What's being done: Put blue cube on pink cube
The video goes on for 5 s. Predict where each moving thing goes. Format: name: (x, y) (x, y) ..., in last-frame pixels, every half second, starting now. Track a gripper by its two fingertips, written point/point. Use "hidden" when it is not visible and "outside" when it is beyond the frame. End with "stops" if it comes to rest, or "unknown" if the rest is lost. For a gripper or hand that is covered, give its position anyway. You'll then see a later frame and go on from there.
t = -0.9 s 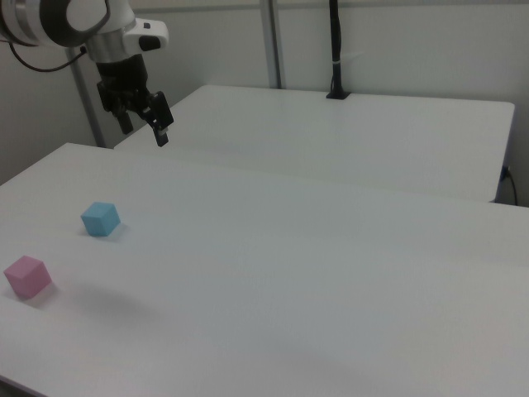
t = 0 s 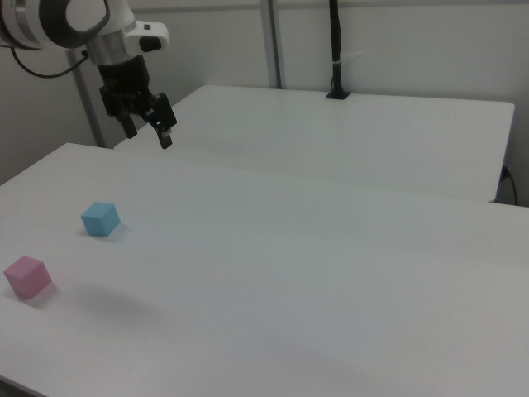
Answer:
robot gripper: (132, 136)/(166, 146) (131, 137)/(165, 147) (130, 138)/(163, 148) (129, 139)/(163, 149) (122, 144)/(157, 153) (109, 151)/(144, 160) (97, 159)/(131, 168) (90, 169)/(121, 177) (83, 180)/(111, 187) (79, 190)/(105, 197) (81, 202)/(107, 208)

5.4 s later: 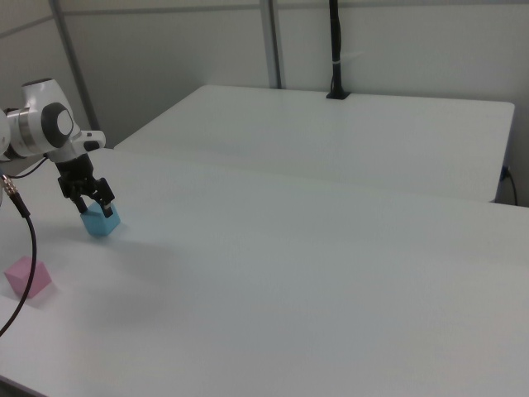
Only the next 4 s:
robot gripper: (83, 211)/(108, 216) (86, 218)/(101, 221) (89, 225)/(95, 227) (90, 212)/(99, 214) (91, 195)/(105, 198) (93, 178)/(111, 182) (110, 152)/(134, 159) (124, 136)/(156, 146) (135, 140)/(174, 151)

